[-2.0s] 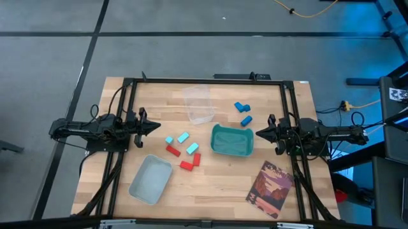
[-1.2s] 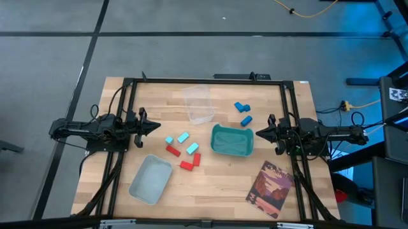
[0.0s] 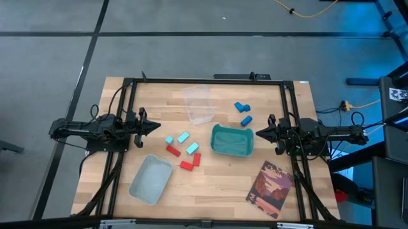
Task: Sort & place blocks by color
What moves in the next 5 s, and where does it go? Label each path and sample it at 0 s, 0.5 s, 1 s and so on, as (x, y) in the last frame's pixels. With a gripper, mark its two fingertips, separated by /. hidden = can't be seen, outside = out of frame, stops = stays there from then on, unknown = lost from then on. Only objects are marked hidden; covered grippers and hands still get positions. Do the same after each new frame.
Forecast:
robot's left gripper: (161, 125)/(161, 125) (161, 125)/(161, 125) (159, 122)/(159, 122) (151, 113)/(151, 113) (175, 117)/(174, 122) (171, 127)/(169, 134) (162, 137)/(159, 143) (169, 137)/(164, 146) (172, 137)/(165, 146) stops

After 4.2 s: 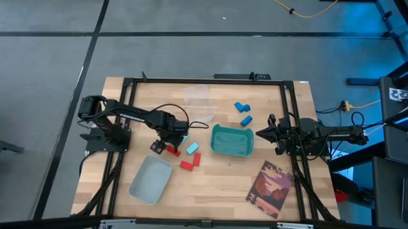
light blue cube: hidden hidden hidden hidden hidden hidden hidden hidden (170, 101) (173, 110) (171, 109)
robot's left gripper: (172, 137)/(165, 146) (170, 136)/(164, 145) (173, 137)/(167, 145) (173, 136)/(167, 145) (173, 134)/(167, 143) (172, 137)/(168, 143) (170, 137)/(167, 141) (174, 109)/(174, 114) (168, 98)/(168, 104) (176, 108)/(175, 114) (173, 107)/(172, 113)

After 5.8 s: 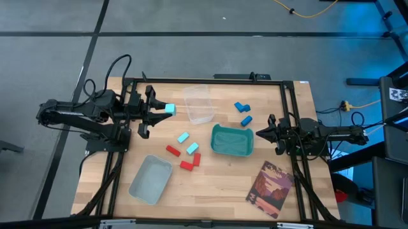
light blue cube: (170, 109) (170, 108) (170, 108) (170, 108) (170, 110) (170, 110) (171, 110) (172, 111) (173, 111) (184, 110) (198, 87)
robot's left gripper: (173, 107)/(172, 113) (173, 106)/(172, 112) (173, 106)/(172, 113) (173, 105)/(172, 111) (172, 108)/(171, 114) (172, 107)/(171, 114) (173, 108)/(171, 114) (173, 108)/(172, 115) (175, 109)/(174, 115) (187, 108)/(187, 113) (198, 86)/(200, 91)
robot's right gripper: (256, 134)/(256, 134) (256, 134)/(256, 134) (256, 134)/(256, 134) (256, 134)/(256, 134) (258, 132)/(258, 131) (288, 108)/(288, 107) (268, 110)/(268, 109) (257, 112)/(257, 111) (256, 112)/(256, 111) stops

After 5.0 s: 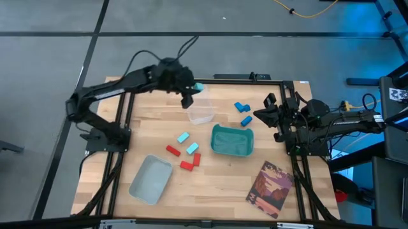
robot's left gripper: (198, 86)/(200, 91) (202, 89)/(203, 94) (201, 89)/(203, 93) (201, 88)/(202, 92) (199, 87)/(201, 91) (199, 86)/(201, 90) (198, 89)/(200, 93) (201, 100)/(203, 104) (198, 101)/(200, 104) (196, 102)/(198, 106) (197, 109)/(199, 113)
robot's right gripper: (254, 113)/(254, 113) (254, 114)/(253, 113) (254, 114)/(253, 113) (253, 114)/(253, 113) (253, 114)/(253, 113) (253, 114)/(253, 113) (253, 112)/(252, 111) (248, 113)/(248, 112) (247, 107)/(247, 107) (248, 103)/(248, 103) (247, 104)/(248, 103)

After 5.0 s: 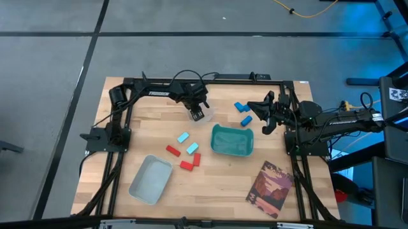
robot's left gripper: (197, 109)/(199, 113) (197, 108)/(200, 113) (198, 105)/(201, 112) (205, 89)/(209, 98) (214, 86)/(216, 98) (193, 108)/(193, 120) (190, 108)/(193, 119) (185, 124)/(189, 133) (181, 133)/(186, 141) (180, 133)/(185, 142) (177, 134)/(178, 138)

